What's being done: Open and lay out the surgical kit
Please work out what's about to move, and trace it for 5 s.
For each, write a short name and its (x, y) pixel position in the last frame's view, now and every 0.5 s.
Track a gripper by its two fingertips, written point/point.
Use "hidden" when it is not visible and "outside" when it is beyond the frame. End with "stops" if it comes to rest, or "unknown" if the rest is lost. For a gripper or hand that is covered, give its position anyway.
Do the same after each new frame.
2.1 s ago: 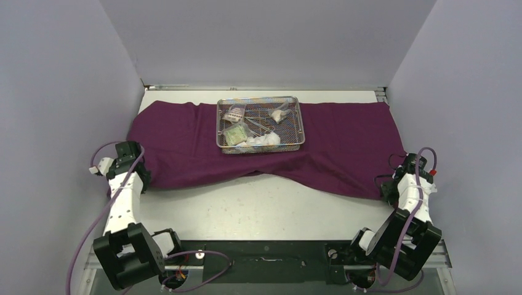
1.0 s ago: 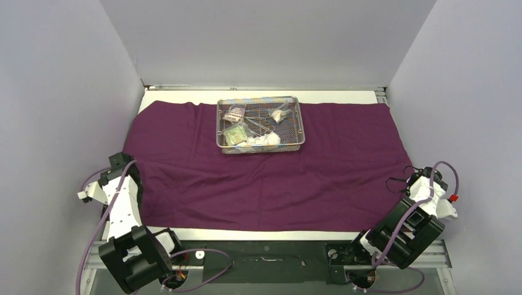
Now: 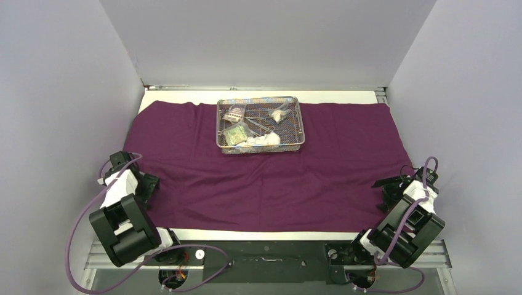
robot's left gripper: (152, 207)/(159, 192) (146, 219)/(152, 204) (149, 227)/(152, 214) (138, 209)/(140, 197) (154, 205)/(158, 195) (151, 220)/(152, 211) (148, 226)/(149, 219) (143, 187)/(147, 178) (148, 199)/(152, 191) (143, 201)/(145, 195) (141, 121)/(151, 112)
robot's right gripper: (372, 190)/(376, 204) (383, 200)/(387, 214) (390, 208)/(394, 222) (393, 211)/(397, 224) (389, 205)/(393, 219) (387, 194)/(391, 209) (388, 191)/(392, 206) (358, 164)/(367, 178) (360, 170)/(368, 184) (382, 177)/(388, 192) (364, 132)/(374, 144)

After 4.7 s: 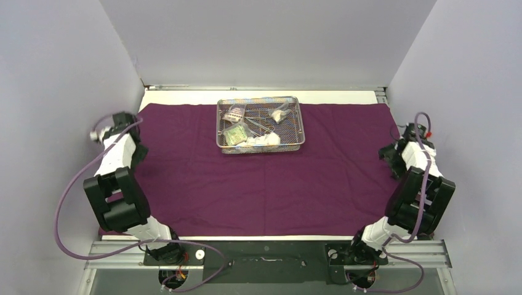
robot's left gripper: (136, 171)/(142, 163) (147, 124)/(160, 113) (141, 116)/(160, 109) (150, 126)/(165, 118) (154, 128)/(162, 123) (158, 125)/(158, 125) (154, 119)/(154, 119) (139, 112)/(154, 111) (142, 120)/(157, 117) (139, 131)/(152, 126) (148, 133)/(148, 133)
robot's right gripper: (381, 161)/(389, 175) (353, 128)/(363, 139) (349, 123)/(360, 134) (349, 122)/(360, 132) (355, 134)/(364, 145) (359, 128)/(367, 139) (355, 127)/(363, 138) (355, 122)/(363, 133) (354, 121)/(362, 132) (352, 119)/(360, 130) (353, 115)/(361, 126)

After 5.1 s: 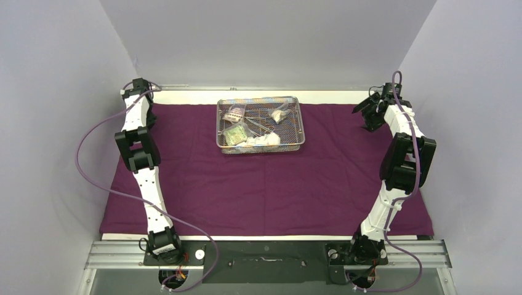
robot's left gripper: (148, 133)/(148, 133) (146, 130)/(146, 130) (143, 121)/(143, 121) (146, 135)/(152, 135) (145, 125)/(161, 123) (151, 106)/(166, 96) (152, 110)/(161, 96) (152, 117)/(154, 105) (152, 122)/(153, 112) (153, 128)/(154, 119) (159, 123)/(162, 116)
robot's right gripper: (353, 115)/(361, 125) (353, 115)/(360, 126) (352, 115)/(359, 126) (350, 115)/(357, 125) (347, 115)/(354, 126) (341, 116)/(348, 126) (337, 111)/(345, 120) stops

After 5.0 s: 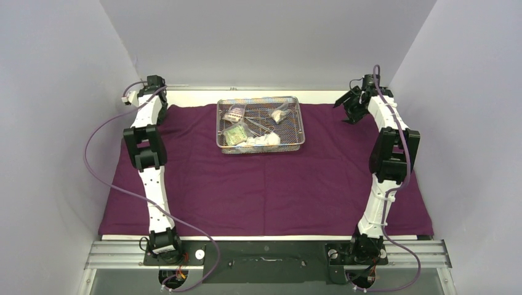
robot's left gripper: (160, 124)/(162, 116) (169, 135)/(173, 126) (182, 140)/(189, 129) (189, 150)/(199, 140) (177, 126)/(187, 115) (164, 131)/(171, 122) (156, 130)/(163, 120) (148, 114)/(157, 104) (156, 126)/(163, 118) (158, 129)/(163, 123) (155, 127)/(163, 118)
robot's right gripper: (335, 109)/(342, 119) (333, 113)/(340, 123) (333, 114)/(340, 124) (331, 125)/(338, 136) (331, 126)/(337, 137) (331, 127)/(337, 137) (332, 126)/(338, 136) (334, 119)/(341, 130) (335, 120)/(341, 130) (342, 105)/(348, 116) (342, 104)/(348, 115)

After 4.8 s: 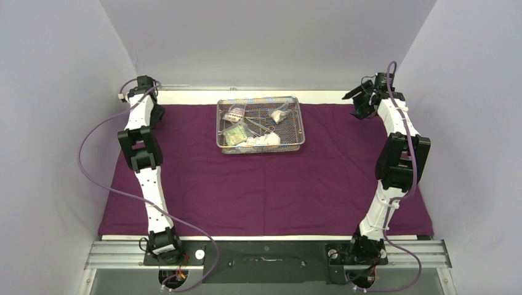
robot's left gripper: (156, 128)/(160, 122) (152, 116)/(164, 104) (157, 136)/(170, 124) (153, 168)/(165, 155) (148, 176)/(159, 163) (139, 166)/(151, 154) (170, 129)/(185, 118) (202, 142)/(218, 135) (210, 149)/(220, 144) (214, 151)/(221, 147) (218, 148)/(218, 148)
robot's right gripper: (343, 101)/(349, 112) (345, 104)/(352, 114) (353, 112)/(364, 120) (346, 122)/(359, 129) (357, 122)/(371, 129) (365, 119)/(381, 125) (334, 103)/(352, 108) (295, 141)/(310, 144) (297, 142)/(310, 145) (298, 144)/(304, 145) (299, 144)/(300, 144)

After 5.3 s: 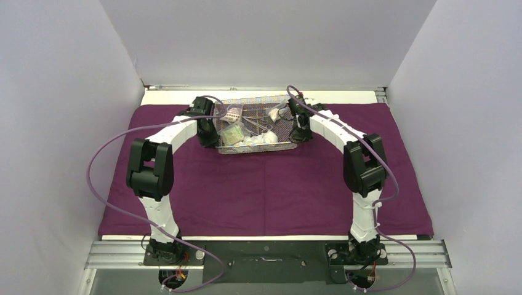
wire mesh tray of supplies: (256, 124) (279, 125) (304, 127) (312, 125) stops
green packet in clear pouch: (233, 134) (254, 131) (279, 134) (286, 132) (288, 134) (287, 134) (286, 134) (286, 134) (286, 131) (308, 118) (356, 163)
robot's left gripper: (217, 148)/(218, 148) (237, 142)/(237, 142) (260, 138)/(261, 138) (270, 138)/(271, 138) (262, 142)/(273, 141) (243, 122)/(263, 120) (196, 124)/(218, 119) (191, 135)/(212, 130) (188, 135)/(209, 129) (198, 137)/(218, 130) (209, 143)/(229, 137)
robot's right gripper: (300, 140)/(300, 141) (323, 137)/(324, 137) (347, 143)/(349, 144) (355, 141)/(357, 141) (358, 132)/(368, 135) (343, 110)/(358, 116) (294, 129)/(302, 134) (289, 132)/(295, 137) (289, 131)/(289, 131) (313, 111)/(314, 111) (367, 162)/(367, 162)

